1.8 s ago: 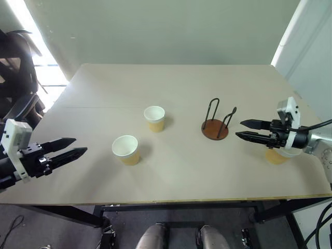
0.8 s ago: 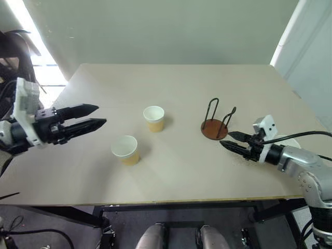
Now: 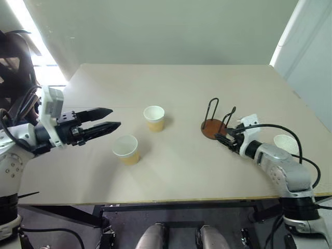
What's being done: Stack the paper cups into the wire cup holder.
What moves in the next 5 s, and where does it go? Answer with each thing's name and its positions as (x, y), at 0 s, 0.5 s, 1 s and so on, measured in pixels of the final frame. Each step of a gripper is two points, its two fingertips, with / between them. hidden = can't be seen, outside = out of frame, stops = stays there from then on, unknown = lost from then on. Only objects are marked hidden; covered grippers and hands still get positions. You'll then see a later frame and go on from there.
wire cup holder with wooden base: (217, 122) (217, 122) (216, 122) (206, 138) (194, 159) stops
left gripper: (113, 110)/(121, 123) (113, 112)/(122, 124) (114, 113)/(122, 126) (112, 112)/(120, 125) (109, 111)/(118, 124) (109, 110)/(117, 123) (110, 109)/(117, 122) (110, 108)/(118, 121) (113, 106)/(120, 119) stops
right gripper: (224, 129)/(214, 135) (222, 128)/(211, 134) (219, 126)/(213, 129) (210, 142)/(208, 144) (200, 163)/(199, 166) (197, 165)/(196, 167) (197, 163)/(196, 169) (200, 156)/(198, 174) (234, 138)/(230, 157) (265, 121)/(260, 140) (285, 108)/(278, 128)

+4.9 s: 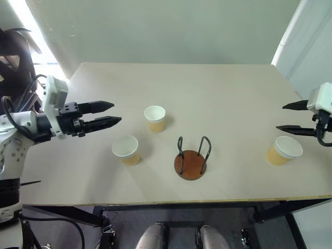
yellow and white paper cup: (284, 150) (286, 151) (286, 151) (286, 151) (285, 151) (284, 151) (284, 151) (279, 144) (254, 118) (210, 122) (199, 127)
left gripper: (115, 105)/(122, 118) (117, 102)/(124, 115) (121, 102)/(128, 115) (121, 103)/(128, 116) (120, 105)/(127, 118) (119, 107)/(126, 120) (119, 108)/(126, 121) (118, 108)/(125, 121) (116, 111)/(123, 125) (121, 116)/(127, 131) (127, 123)/(131, 139)
right gripper: (282, 107)/(275, 127) (297, 112)/(289, 131) (298, 128)/(292, 145) (291, 140)/(286, 155) (285, 144)/(280, 159) (279, 147)/(273, 163) (277, 149)/(271, 162) (272, 148)/(269, 152) (251, 126)/(246, 131) (209, 131)/(204, 137) (199, 136)/(194, 142)

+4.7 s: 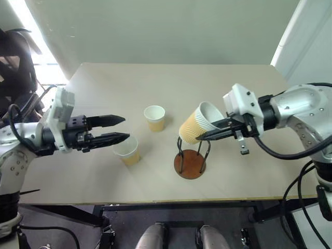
wire cup holder with wooden base: (191, 160) (191, 160) (191, 160) (191, 160) (191, 160) (190, 160) (191, 160) (192, 159) (194, 158) (196, 159) (199, 160)
yellow and white paper cup: (201, 123) (198, 130) (197, 136) (193, 146) (190, 153) (190, 154) (191, 154) (193, 153) (194, 152) (196, 153) (200, 154)
yellow and white paper cup: (127, 150) (127, 150) (127, 150) (127, 150) (127, 150) (125, 151) (127, 141) (132, 126) (136, 110) (164, 104) (187, 115)
yellow and white paper cup: (155, 118) (155, 118) (155, 118) (155, 118) (155, 118) (154, 118) (155, 118) (157, 118) (158, 117) (161, 117) (164, 117)
left gripper: (126, 119)/(130, 135) (128, 126)/(131, 142) (128, 128)/(131, 144) (128, 128)/(131, 144) (124, 128)/(128, 144) (127, 136)/(128, 153) (131, 135)/(131, 149) (135, 127)/(137, 137) (140, 119)/(143, 124) (166, 116)/(168, 120) (186, 128)/(186, 132)
right gripper: (200, 133)/(195, 139) (198, 139)/(193, 145) (198, 144)/(193, 150) (191, 143)/(193, 155) (192, 125)/(200, 156) (218, 99)/(217, 131) (232, 88)/(226, 120) (236, 87)/(229, 119) (241, 86)/(232, 117) (246, 98)/(237, 133) (256, 117)/(246, 159)

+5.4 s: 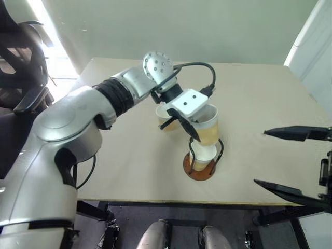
yellow and white paper cup: (205, 125) (205, 128) (206, 130) (206, 142) (205, 150) stops
yellow and white paper cup: (167, 117) (167, 117) (167, 117) (167, 117) (165, 117) (166, 117) (167, 117) (166, 117) (165, 117) (162, 115) (181, 105)
left gripper: (202, 137)/(200, 142) (202, 140)/(200, 145) (202, 141)/(200, 146) (210, 137)/(195, 148) (198, 111)/(182, 129) (177, 101)/(170, 120) (168, 108)/(164, 126) (168, 113)/(164, 130) (166, 117)/(163, 130) (164, 121)/(163, 126) (183, 115)/(183, 119)
right gripper: (263, 132)/(253, 180) (265, 133)/(251, 178) (266, 134)/(250, 176) (265, 133)/(249, 175) (264, 131)/(248, 172) (260, 128)/(246, 169) (257, 127)/(244, 167) (256, 127)/(244, 167) (257, 126)/(244, 166) (257, 124)/(244, 165) (259, 125)/(246, 164)

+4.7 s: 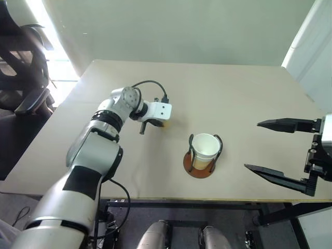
yellow and white paper cup: (161, 114) (194, 100) (208, 113) (209, 126) (207, 128) (206, 130) (207, 133) (208, 136) (210, 145) (208, 149) (206, 149)
left gripper: (165, 122)/(164, 126) (196, 110)/(197, 115) (207, 123)/(207, 128) (207, 136)/(206, 141) (206, 137)/(204, 142) (204, 139)/(202, 144) (205, 141)/(203, 146) (208, 141)/(203, 148) (221, 133)/(203, 150) (205, 92)/(191, 118) (136, 74)/(142, 96)
right gripper: (257, 125)/(244, 164) (261, 125)/(247, 164) (264, 127)/(248, 166) (266, 128)/(248, 167) (267, 128)/(248, 167) (268, 129)/(248, 167) (266, 129)/(247, 167) (267, 129)/(247, 167) (266, 129)/(247, 167) (274, 120)/(255, 154) (286, 96)/(265, 120)

